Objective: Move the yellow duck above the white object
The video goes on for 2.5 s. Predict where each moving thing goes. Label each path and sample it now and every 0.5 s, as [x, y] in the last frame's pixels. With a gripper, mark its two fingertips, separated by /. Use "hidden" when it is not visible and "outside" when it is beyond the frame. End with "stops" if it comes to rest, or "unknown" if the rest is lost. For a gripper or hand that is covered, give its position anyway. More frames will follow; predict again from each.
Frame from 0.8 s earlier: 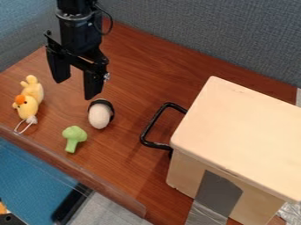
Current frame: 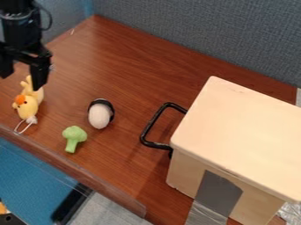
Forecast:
yellow plush duck: [29, 100] [29, 100] [47, 94] [91, 79] [134, 65] [154, 69]
black robot gripper: [7, 76]/[39, 88] [12, 89]/[43, 100] [35, 90]/[62, 100] [82, 76]/[104, 84] [128, 61]/[146, 68] [148, 66]/[165, 74]

